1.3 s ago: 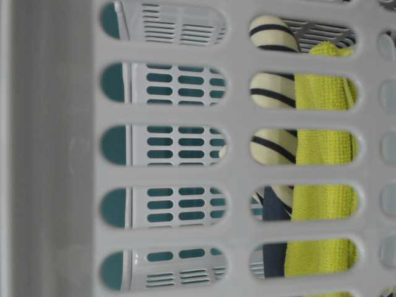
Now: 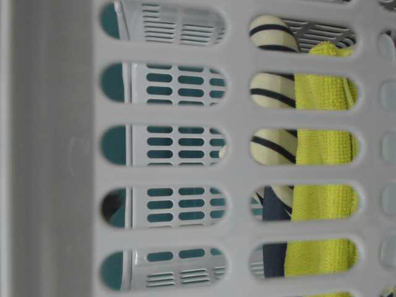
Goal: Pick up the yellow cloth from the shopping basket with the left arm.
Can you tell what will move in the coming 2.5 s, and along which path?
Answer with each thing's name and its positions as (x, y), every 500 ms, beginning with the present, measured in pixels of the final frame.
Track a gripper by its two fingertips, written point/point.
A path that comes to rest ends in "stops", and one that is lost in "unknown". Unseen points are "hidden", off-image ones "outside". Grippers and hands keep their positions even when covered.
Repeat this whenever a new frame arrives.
yellow cloth: (324, 179) (325, 180) (325, 181) (240, 173) hidden hidden
robot gripper: outside outside (355, 165)/(358, 184) (264, 164)/(265, 175) outside outside

